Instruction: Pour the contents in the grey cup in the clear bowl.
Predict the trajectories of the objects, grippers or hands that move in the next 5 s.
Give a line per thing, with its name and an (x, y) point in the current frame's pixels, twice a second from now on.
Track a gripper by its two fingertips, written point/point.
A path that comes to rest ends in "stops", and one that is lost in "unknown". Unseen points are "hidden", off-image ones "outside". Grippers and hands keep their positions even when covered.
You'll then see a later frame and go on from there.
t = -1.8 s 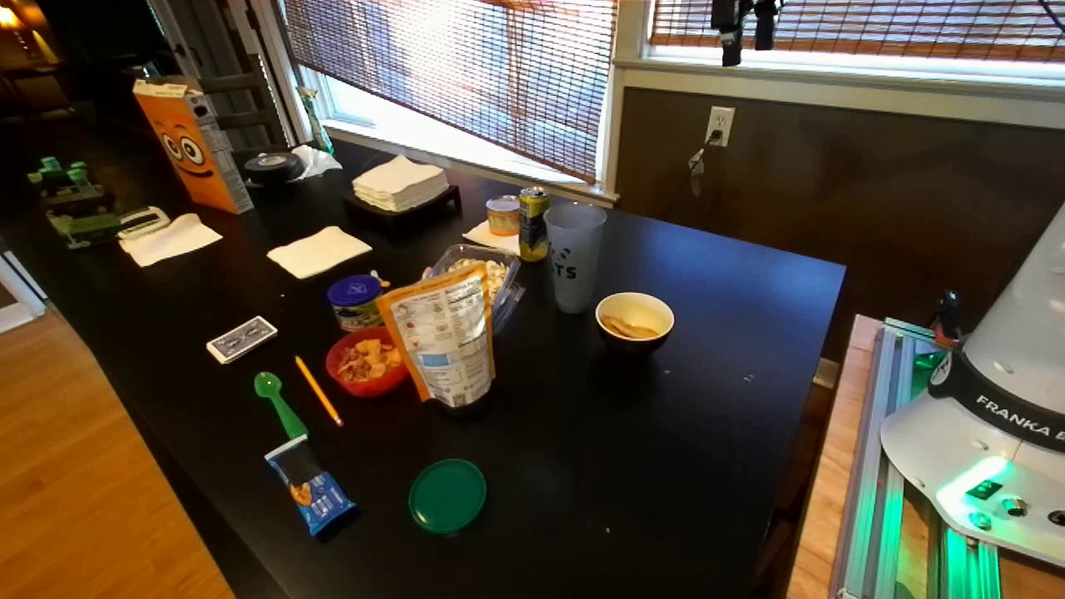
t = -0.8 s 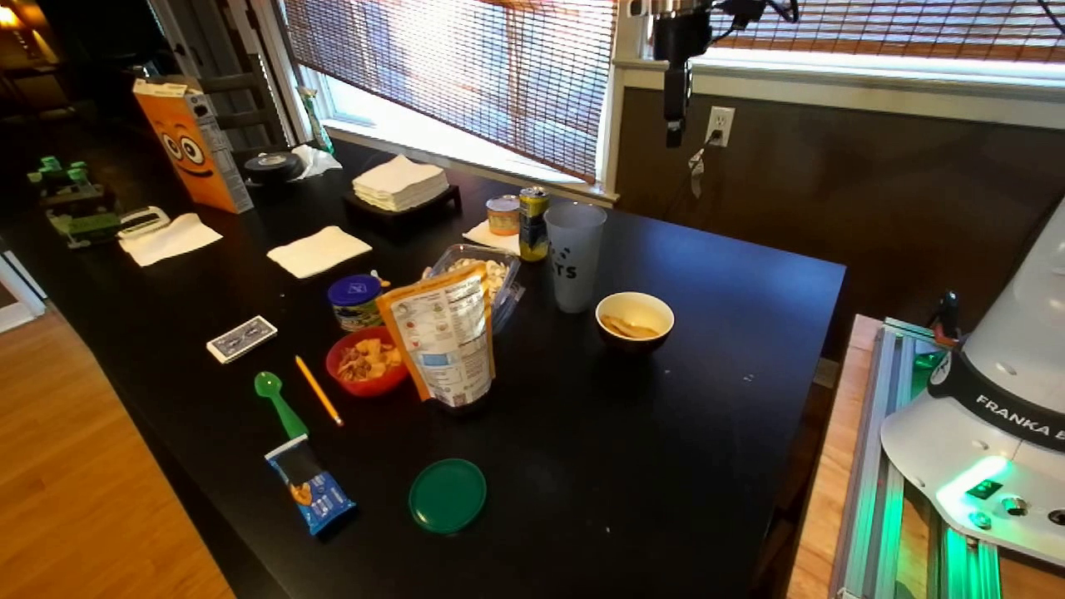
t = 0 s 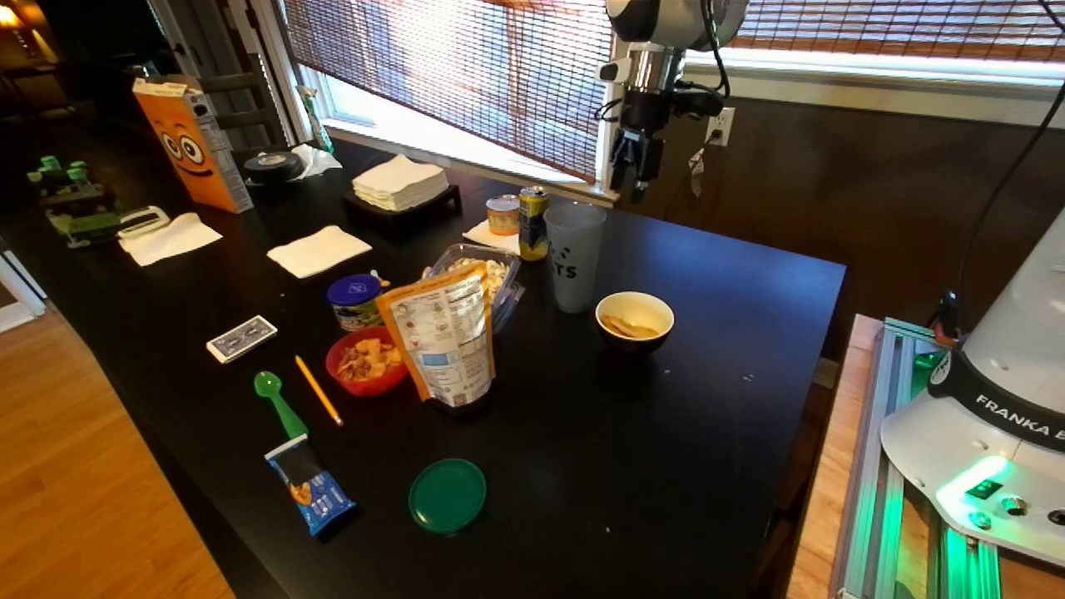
gripper: (618, 191)/(636, 203) (605, 222)/(635, 229) (589, 239)/(621, 241) (579, 254)/(610, 258) (580, 267)/(612, 272) (571, 266)/(600, 273) (564, 274)/(592, 281) (566, 287)/(593, 294) (561, 284)/(585, 291) (559, 287)/(583, 293) (556, 290)/(578, 297)

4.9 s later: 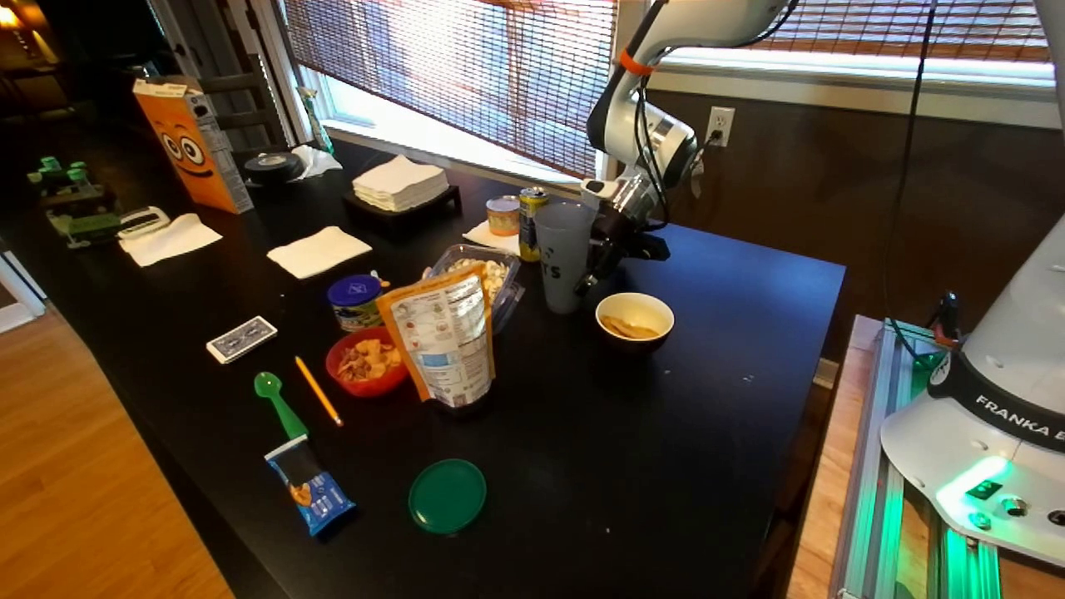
grey plastic cup: (564, 256) (558, 254) (549, 251) (550, 248) (553, 232) (557, 217) (560, 204) (563, 191) (554, 176) stops
gripper: (557, 290)/(580, 297) (553, 288)/(575, 296) (551, 292)/(568, 299) (552, 291)/(569, 298) (561, 275)/(575, 283) (574, 256)/(587, 262) (589, 237)/(603, 242) (600, 220)/(615, 223) (595, 197)/(604, 200) (598, 181)/(602, 184) (600, 182)/(605, 185)

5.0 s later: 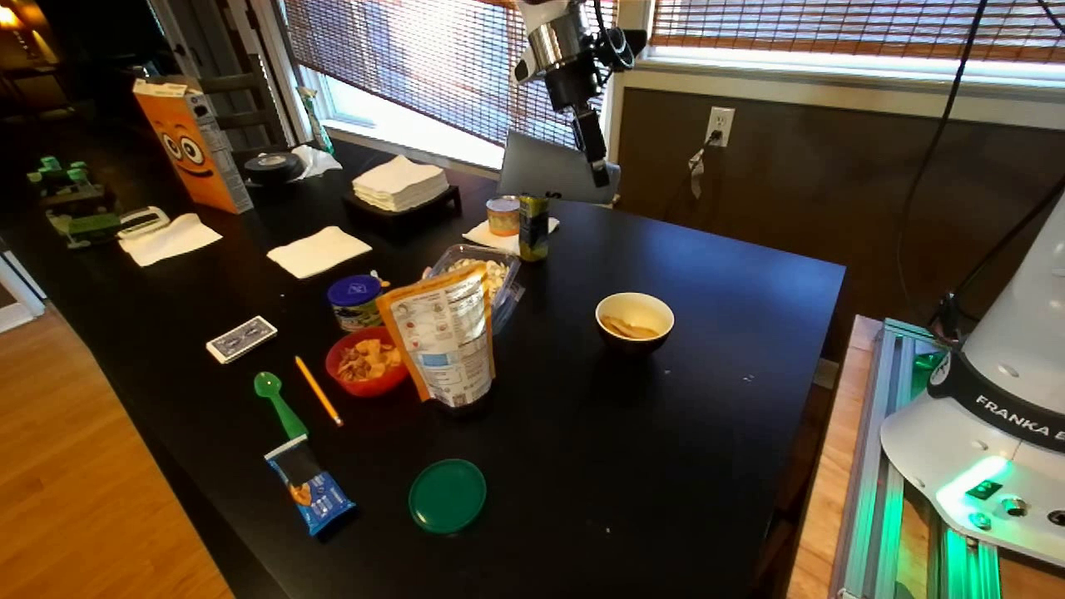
grey plastic cup: (554, 170) (551, 178) (538, 177) (524, 177) (519, 176) (514, 176) (504, 176) (499, 174) (499, 168) (497, 159) (489, 148)
gripper: (600, 182)/(605, 185) (594, 168)/(606, 180) (578, 154)/(592, 172) (557, 146)/(575, 167) (555, 148)/(573, 170) (549, 144)/(568, 165) (537, 134)/(558, 155) (526, 126)/(549, 148) (524, 116)/(548, 138) (517, 99)/(545, 116) (501, 83)/(532, 96)

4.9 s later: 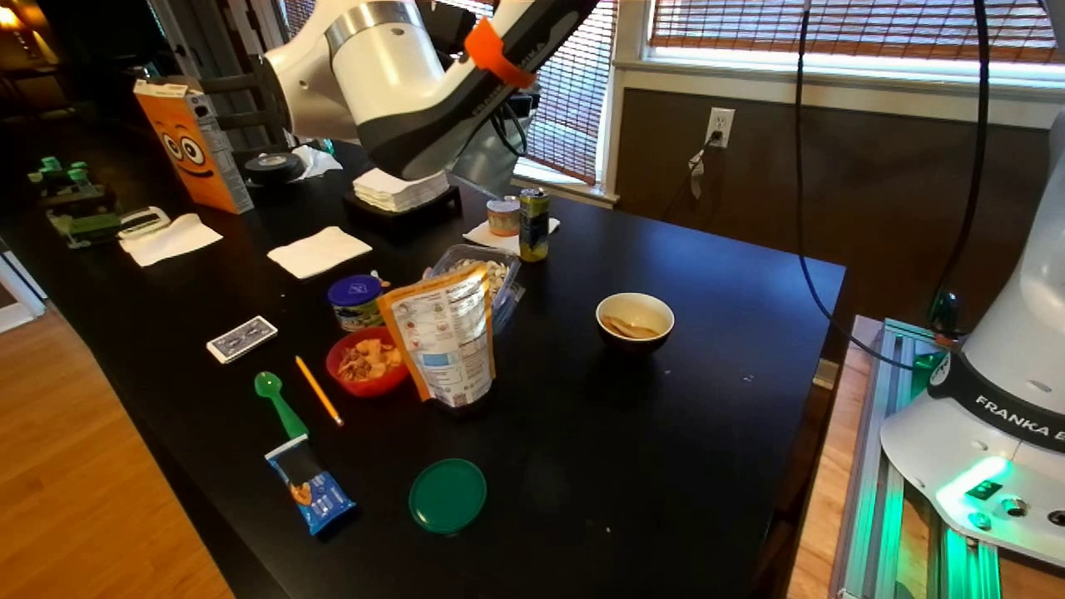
grey plastic cup: (489, 148) (486, 145) (479, 151) (476, 167) (491, 195) (500, 212) (499, 216) (497, 219) (496, 221) (498, 218) (510, 215)
gripper: (503, 84)/(534, 97) (497, 80)/(528, 91) (496, 91)/(526, 103) (496, 125)/(525, 140) (510, 165)/(538, 183) (521, 197)/(548, 214) (518, 214)/(546, 232) (507, 226)/(535, 245) (507, 226)/(534, 245) (511, 229)/(537, 249) (523, 234)/(546, 255)

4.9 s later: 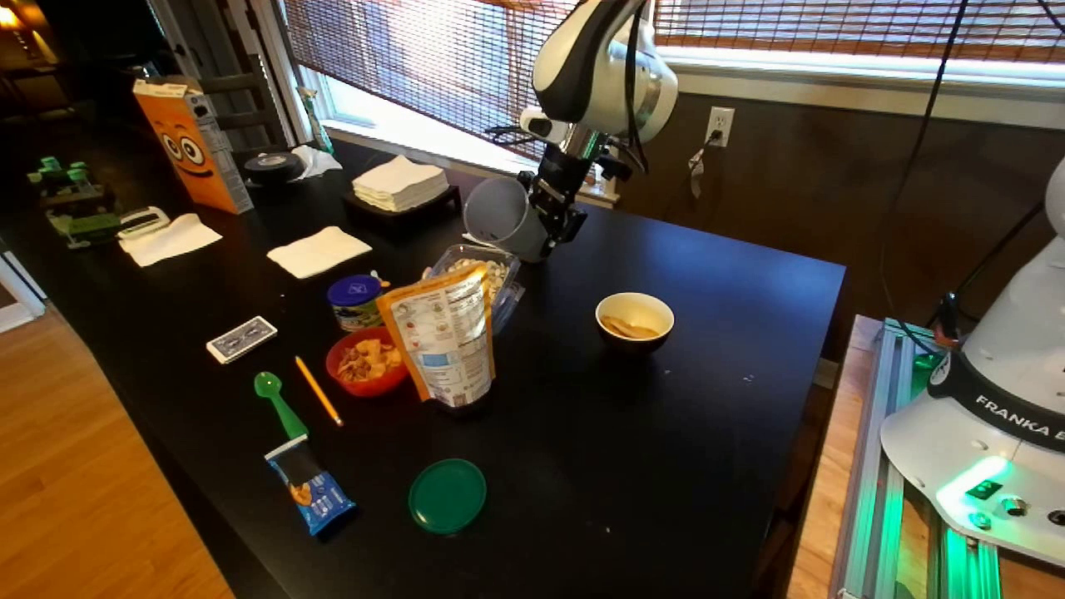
grey plastic cup: (506, 218) (521, 205) (545, 214) (564, 225) (572, 237) (568, 246) (568, 251) stops
gripper: (520, 234)/(544, 255) (528, 226)/(549, 250) (543, 239)/(564, 263) (554, 256)/(578, 278) (559, 270)/(583, 292) (558, 281)/(583, 301) (553, 281)/(578, 299) (558, 284)/(584, 301) (562, 288)/(587, 305) (563, 291)/(586, 306) (565, 283)/(594, 302)

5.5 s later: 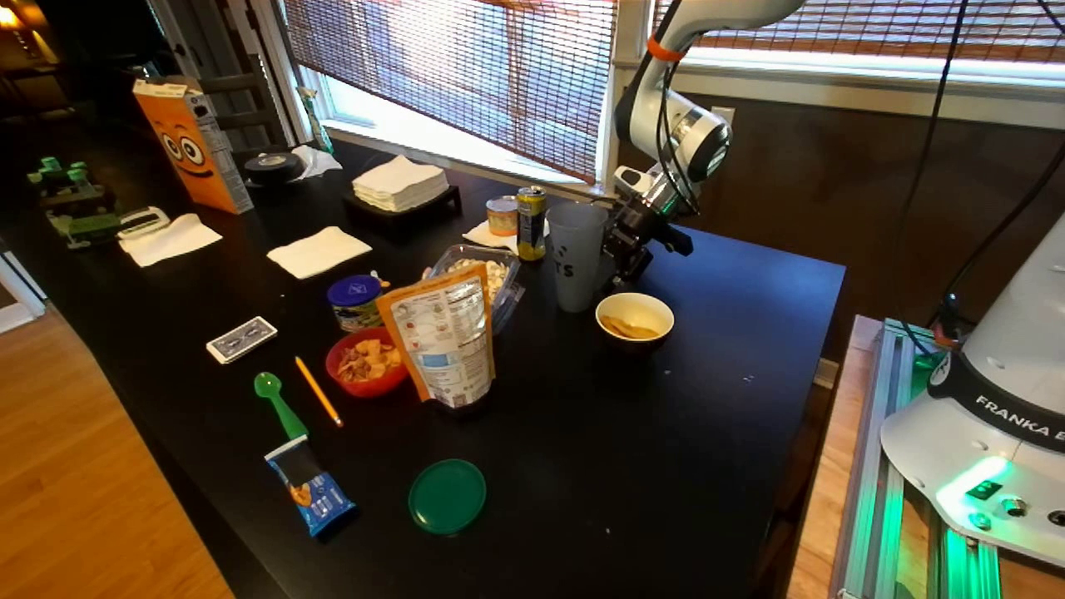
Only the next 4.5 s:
gripper: (580, 274)/(606, 294) (608, 250)/(627, 273) (622, 215)/(638, 238) (617, 167)/(634, 194) (613, 128)/(635, 158) (605, 125)/(629, 155) (591, 119)/(613, 149) (602, 129)/(603, 149) (609, 138)/(597, 154) (608, 137)/(595, 154)

